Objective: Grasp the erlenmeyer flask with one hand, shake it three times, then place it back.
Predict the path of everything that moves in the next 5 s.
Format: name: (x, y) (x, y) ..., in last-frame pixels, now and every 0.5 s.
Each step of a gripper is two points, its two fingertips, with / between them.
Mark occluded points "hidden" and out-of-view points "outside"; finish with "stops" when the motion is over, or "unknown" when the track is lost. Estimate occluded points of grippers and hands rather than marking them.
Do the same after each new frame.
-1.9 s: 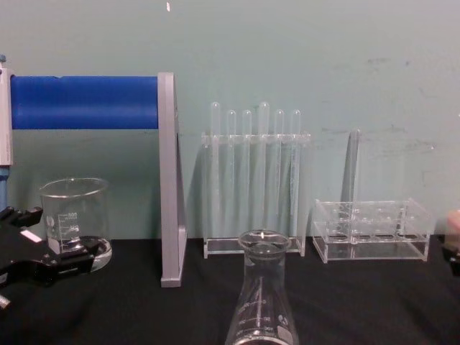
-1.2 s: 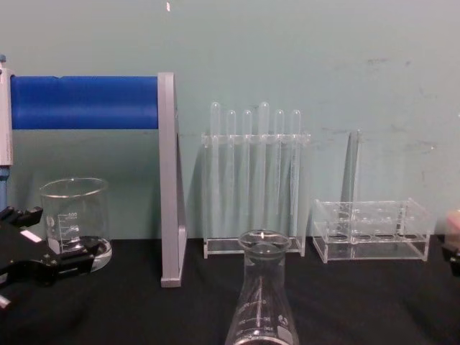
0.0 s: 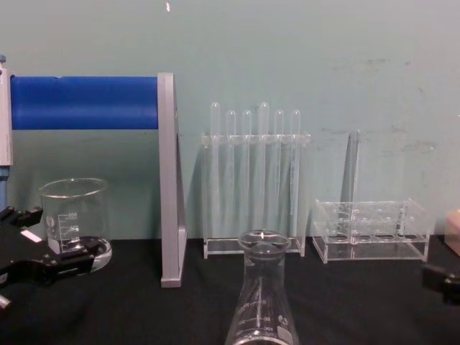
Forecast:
glass erlenmeyer flask: (263, 323) (263, 323) (263, 323) (263, 323) (263, 323) (263, 323) (263, 323) (265, 321) (266, 320) (269, 317) (282, 297)
robot's right gripper: (428, 270)/outside (362, 291)/(399, 254) (308, 295)/(342, 252) (266, 295)/(302, 255) (236, 282)/(275, 246) (227, 275)/(267, 241) (228, 274)/(267, 241) (235, 266)/(259, 246) (239, 264)/(257, 248) (235, 264)/(253, 249) (263, 226)/(281, 213)

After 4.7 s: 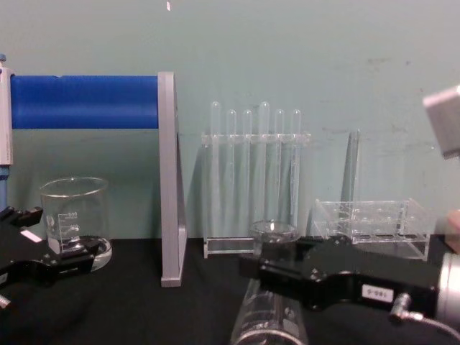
glass erlenmeyer flask: (270, 315) (289, 285) (308, 255) (289, 254) (229, 269) (205, 271) (273, 237) (364, 210) (364, 213) (311, 226) (270, 234)
robot's right gripper: (244, 257)/(261, 242) (272, 207)/(289, 195) (291, 185)/(308, 174) (280, 187)/(299, 177) (197, 199)/(219, 186) (156, 210)/(180, 195) (250, 170)/(272, 162) (355, 151)/(379, 146) (370, 154)/(395, 149) (284, 168)/(308, 162) (238, 176)/(263, 169)

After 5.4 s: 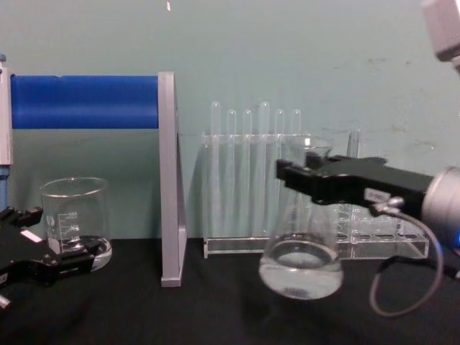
glass erlenmeyer flask: (303, 223) (381, 200) (420, 196) (372, 203) (283, 219) (234, 232) (285, 220) (336, 208) (380, 198) (391, 198) (357, 211)
robot's right gripper: (284, 164)/(308, 158) (364, 144)/(389, 140) (406, 139)/(431, 136) (356, 146)/(381, 142) (262, 160)/(287, 154) (209, 168)/(235, 160) (240, 159)/(265, 153) (317, 145)/(342, 140) (367, 139)/(392, 135) (373, 142)/(398, 137) (340, 156)/(364, 150)

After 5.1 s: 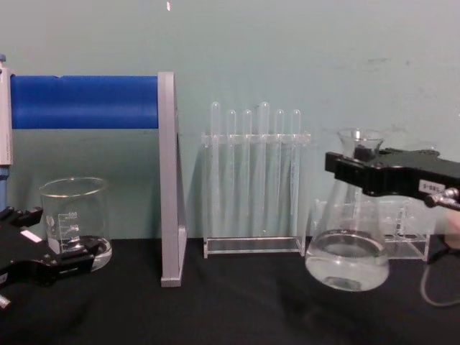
glass erlenmeyer flask: (350, 214) (334, 229) (319, 244) (310, 259) (307, 274) (304, 285) (302, 291) (302, 292) stops
robot's right gripper: (332, 157)/(356, 151) (302, 161)/(325, 155) (296, 179)/(319, 172) (287, 206)/(310, 197) (285, 218)/(307, 210) (282, 229)/(304, 220) (280, 235)/(302, 226) (280, 237)/(302, 228) (278, 242)/(301, 232) (278, 244)/(300, 233) (270, 249)/(307, 232)

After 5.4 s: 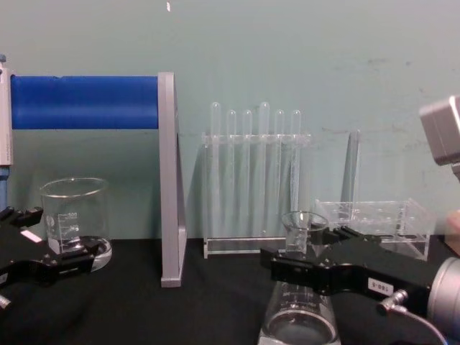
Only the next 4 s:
robot's right gripper: (265, 252)/(314, 229) (273, 261)/(321, 237) (310, 281)/(357, 252) (407, 242)/(459, 219) (409, 215)/outside (388, 231)/(442, 195) stops

